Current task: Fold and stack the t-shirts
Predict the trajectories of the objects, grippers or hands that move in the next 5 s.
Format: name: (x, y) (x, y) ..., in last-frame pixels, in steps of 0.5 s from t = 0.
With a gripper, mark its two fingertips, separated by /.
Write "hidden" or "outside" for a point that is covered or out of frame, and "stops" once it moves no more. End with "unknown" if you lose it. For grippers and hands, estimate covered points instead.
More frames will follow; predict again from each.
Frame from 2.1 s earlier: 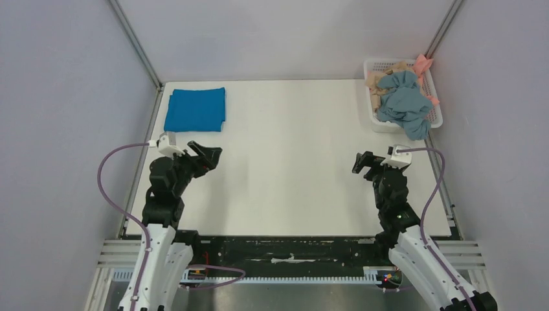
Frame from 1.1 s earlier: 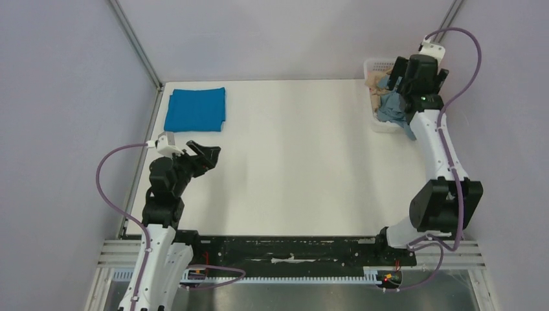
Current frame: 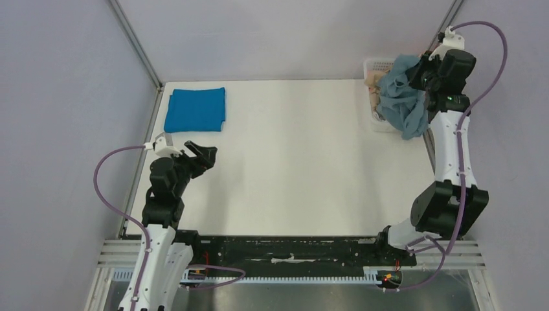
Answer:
grey-blue t-shirt: (404, 97) (338, 110) (273, 146) (290, 172) (290, 171) (292, 169) (284, 150) (273, 130) (272, 145) (271, 159) (271, 163)
robot's left gripper: (198, 157)/(214, 148) (200, 159)/(216, 150) (200, 162)/(216, 152) (210, 170)/(224, 159) (227, 172)/(238, 163) (241, 159)/(241, 159) (235, 134)/(235, 134) (184, 106)/(184, 106) (194, 110)/(194, 110) (213, 142)/(229, 133) (208, 186)/(226, 175)
robot's right gripper: (409, 71)/(410, 71) (322, 58)/(323, 57) (325, 121)/(328, 121) (344, 153)/(370, 153) (332, 158)/(356, 152) (337, 157)/(341, 157) (347, 134)/(348, 134) (373, 115)/(373, 114) (362, 130)/(363, 130) (349, 156)/(374, 159) (355, 150)/(380, 155)

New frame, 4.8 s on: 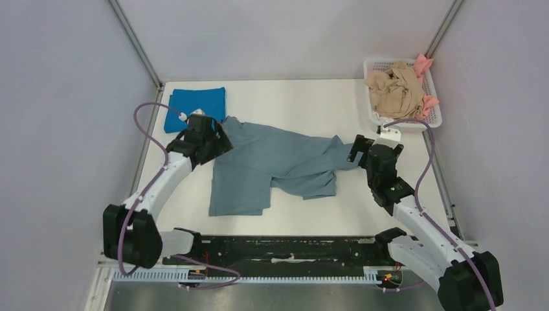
grey-blue t-shirt: (271, 163) (271, 163) (271, 163) (271, 163) (271, 163) (271, 163) (271, 163) (272, 162) (273, 162) (278, 158) (282, 157)
robot's left gripper: (213, 156)/(231, 146) (213, 205)/(227, 196) (218, 208)/(231, 200) (212, 208)/(223, 199) (215, 207)/(224, 200) (217, 210)/(225, 204) (219, 209)/(224, 206) (222, 204)/(227, 201) (225, 205)/(225, 205) (233, 175)/(233, 175) (228, 158)/(228, 158)
robot's right gripper: (354, 146)/(380, 152) (355, 152)/(380, 158) (354, 153)/(380, 159) (354, 154)/(379, 159) (354, 154)/(379, 159) (354, 154)/(379, 160) (355, 154)/(380, 160) (356, 154)/(381, 160) (357, 154)/(382, 161) (351, 157)/(376, 160) (355, 161)/(356, 161)

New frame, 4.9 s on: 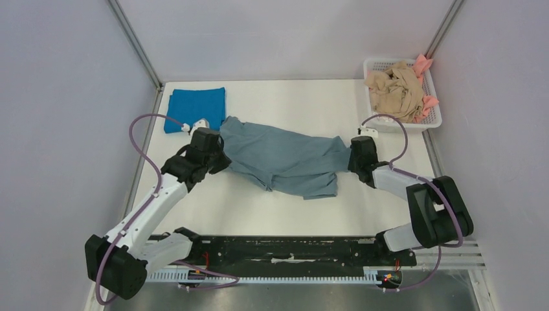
grey-blue t-shirt: (282, 157) (283, 156) (283, 156) (295, 168) (305, 179) (305, 179) (305, 179) (305, 179) (305, 178) stops
robot's left gripper: (229, 160)/(229, 160) (193, 119)/(193, 119) (158, 117)/(158, 117) (205, 142)/(218, 134) (218, 151)/(234, 141) (244, 166)/(261, 158) (245, 161)/(262, 153) (246, 153)/(262, 145) (248, 143)/(264, 135) (260, 122)/(276, 115) (231, 122)/(249, 115)
robot's right gripper: (356, 162)/(356, 162) (378, 110)/(378, 110) (408, 98)/(408, 98) (357, 135)/(374, 137) (354, 146)/(378, 151) (352, 157)/(376, 162) (353, 158)/(377, 163) (354, 159)/(378, 163) stops

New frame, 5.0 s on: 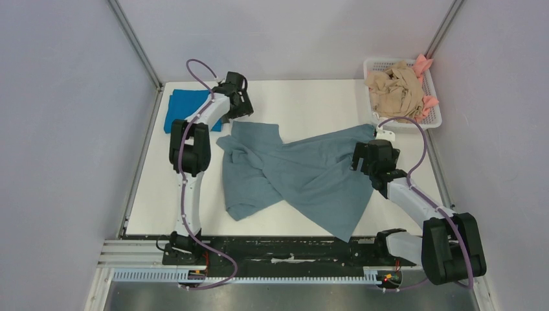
grey-blue t-shirt: (302, 175) (302, 175) (301, 177) (301, 179) (300, 180) (300, 180) (300, 180) (298, 175) (286, 140) (276, 123) (272, 165)
robot's left gripper: (231, 122)/(249, 115) (236, 126)/(253, 122) (250, 130)/(250, 130) (225, 148)/(225, 148) (226, 147)/(226, 147) (226, 146)/(226, 146) (227, 145)/(227, 145) (226, 138)/(226, 138) (206, 94)/(206, 94) (139, 75)/(139, 75) (50, 87)/(50, 87)
robot's right gripper: (357, 161)/(381, 165) (357, 161)/(381, 165) (357, 160)/(382, 165) (348, 125)/(372, 127) (339, 111)/(362, 112) (344, 119)/(364, 121) (349, 122)/(359, 125) (350, 122)/(351, 122) (374, 81)/(374, 81) (430, 62)/(431, 62) (516, 80)/(517, 80)

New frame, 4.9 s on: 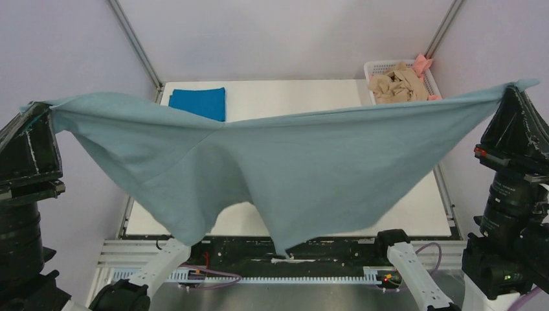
grey-blue t-shirt: (271, 162) (280, 184) (285, 197) (285, 198) (288, 195) (291, 174) (293, 161) stops
robot's left gripper: (46, 92)/(46, 92) (195, 33)/(195, 33) (230, 104)/(247, 106) (222, 120)/(241, 117) (231, 152)/(249, 147) (244, 123)/(260, 117) (250, 113)/(264, 105) (248, 135)/(267, 131) (235, 213)/(256, 215) (234, 247)/(249, 249) (245, 251)/(245, 251)
robot's right gripper: (519, 81)/(520, 81) (414, 68)/(414, 68) (349, 119)/(368, 120) (333, 135)/(356, 134) (336, 158)/(358, 158) (340, 134)/(362, 137) (340, 124)/(362, 126) (344, 139)/(368, 141) (351, 154)/(375, 157) (354, 155)/(379, 158) (356, 157)/(381, 161)

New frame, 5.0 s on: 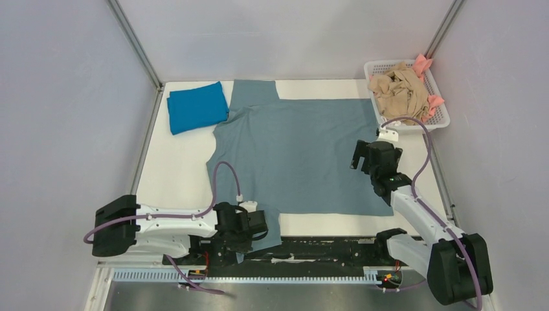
grey-blue t-shirt: (293, 161) (293, 158) (293, 157) (293, 156) (293, 156) (294, 156) (294, 155) (294, 155) (294, 154) (294, 152) (296, 143)
robot's left gripper: (245, 251)/(245, 251) (262, 234)/(262, 234) (262, 226)/(262, 226) (261, 226)/(261, 226) (259, 226)/(259, 226) (257, 223)/(257, 223) (255, 216)/(255, 216) (254, 210)/(254, 210) (253, 208)/(253, 208) (250, 191)/(250, 191) (244, 163)/(244, 163)
robot's right gripper: (357, 157)/(382, 162) (363, 187)/(385, 199) (363, 196)/(384, 211) (368, 192)/(390, 207) (368, 197)/(381, 212) (372, 203)/(373, 204) (372, 204)/(379, 210) (372, 209)/(382, 216) (375, 205)/(376, 205) (373, 198)/(374, 198) (371, 168)/(371, 168)

